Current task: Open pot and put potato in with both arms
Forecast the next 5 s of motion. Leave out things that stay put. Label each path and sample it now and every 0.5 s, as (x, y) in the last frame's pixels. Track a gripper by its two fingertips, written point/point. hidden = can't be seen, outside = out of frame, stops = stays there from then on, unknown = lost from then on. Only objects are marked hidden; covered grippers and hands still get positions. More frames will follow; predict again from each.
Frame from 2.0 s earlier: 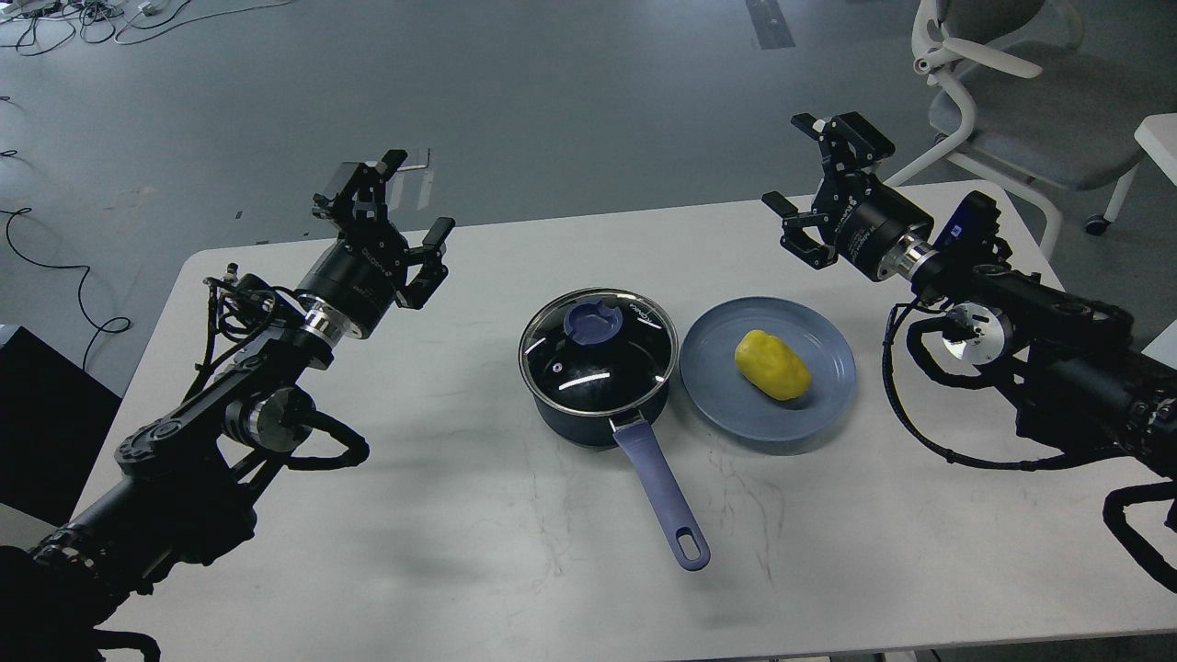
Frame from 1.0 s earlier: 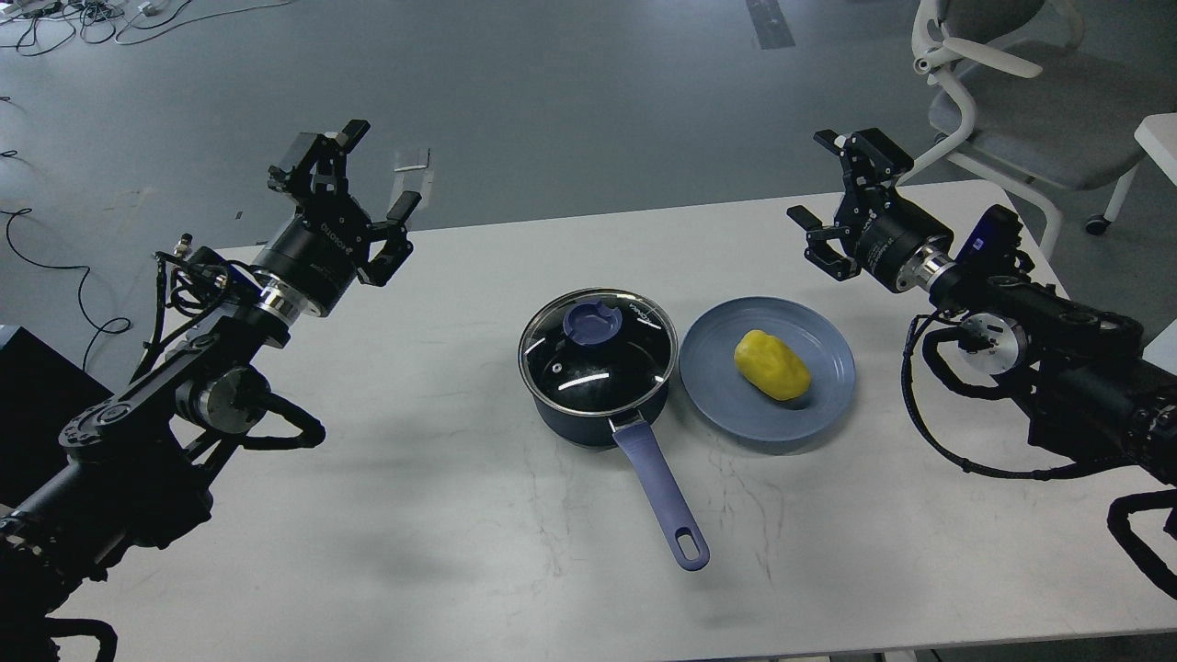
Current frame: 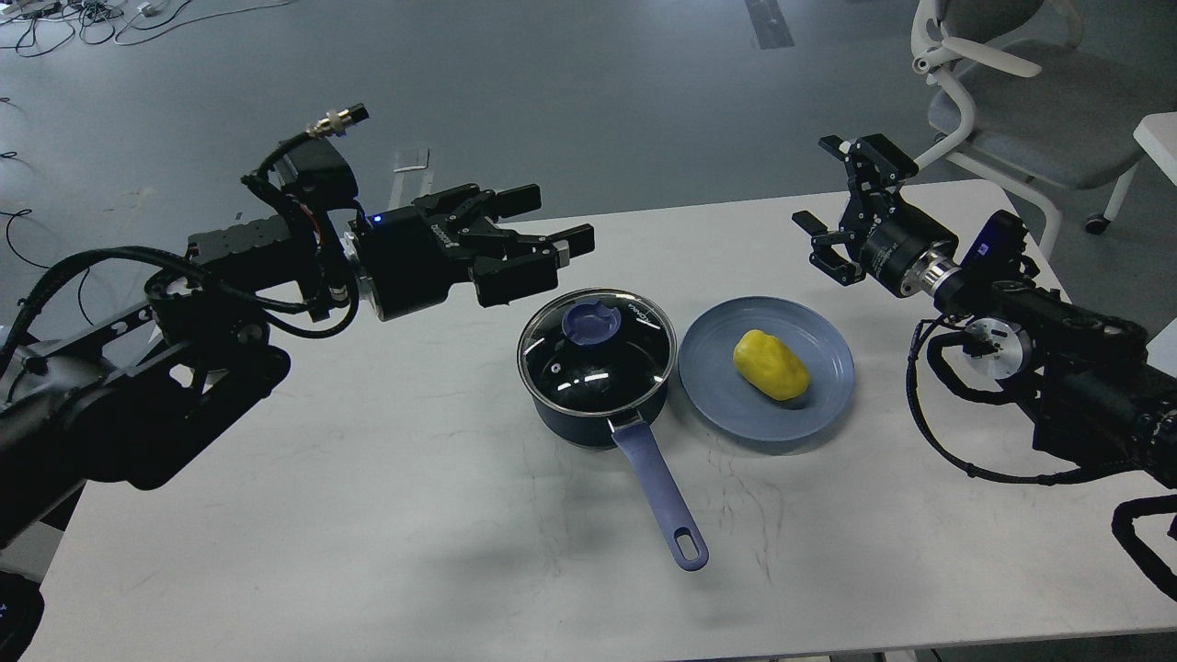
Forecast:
glass lid with blue knob: (598, 351) (598, 351) (598, 351) (598, 351) (576, 286) (396, 322) (342, 401) (354, 423) stops
robot's left gripper: (599, 239)/(551, 196) (648, 318)/(604, 261) (641, 347)/(598, 293) (628, 327)/(615, 312) (603, 265)/(595, 256) (406, 273)/(396, 264) (349, 371)/(339, 364) (369, 399)/(341, 383) (380, 370)/(324, 346) (328, 94)/(308, 138) outside/(287, 34)
robot's right gripper: (829, 139)/(801, 209) (834, 147)/(806, 216) (835, 146)/(807, 215) (832, 149)/(804, 217) (830, 149)/(803, 217) (833, 147)/(806, 216) (835, 151)/(807, 220) (836, 160)/(809, 227) (838, 158)/(810, 226) (811, 147)/(801, 216) (751, 165)/(801, 192)

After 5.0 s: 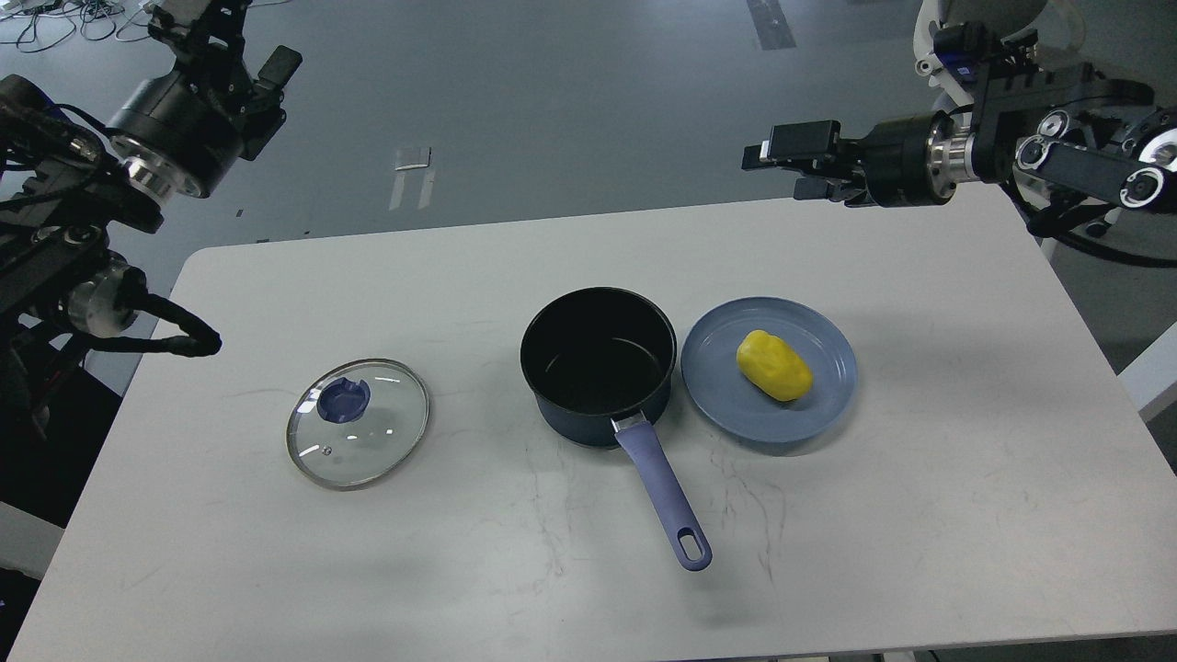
yellow potato: (772, 366) (772, 366) (772, 366) (772, 366) (769, 369) (704, 266) (633, 274) (630, 306) (604, 333) (567, 359) (616, 387)
robot's left gripper: outside/(288, 34) outside/(338, 36) outside/(341, 32) outside/(344, 31) outside/(342, 28) outside/(344, 29) outside/(348, 25) outside/(344, 15) outside/(345, 16) outside/(344, 15) outside/(350, 40)
robot's right gripper: (753, 173)/(804, 196) (814, 334)/(864, 294) (763, 355)/(805, 304) (735, 389)/(776, 341) (754, 382)/(766, 368) (715, 294)/(719, 290) (614, 285)/(620, 280) (622, 314)/(629, 309) (603, 336)/(643, 310) (597, 329)/(647, 299) (577, 125)/(629, 152)

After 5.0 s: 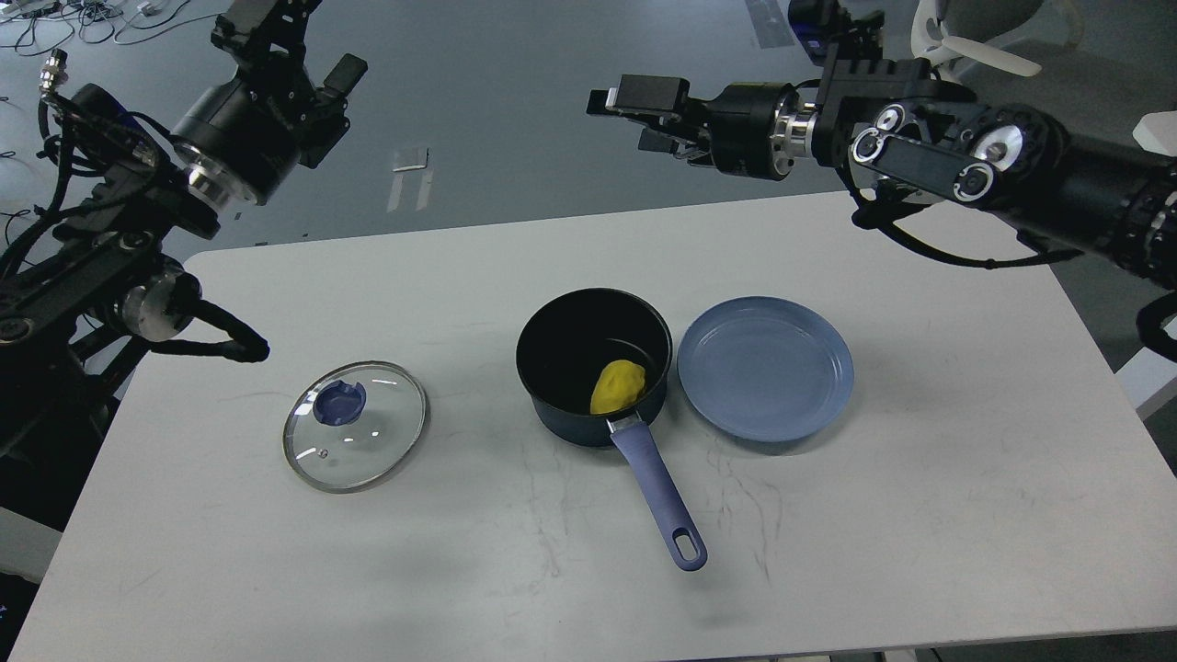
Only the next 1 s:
robot's left gripper: outside/(351, 41) (294, 26)/(351, 100) (338, 124)/(396, 184)
robot's right gripper: (583, 116)/(633, 146) (813, 56)/(778, 131) (836, 141)/(799, 209)

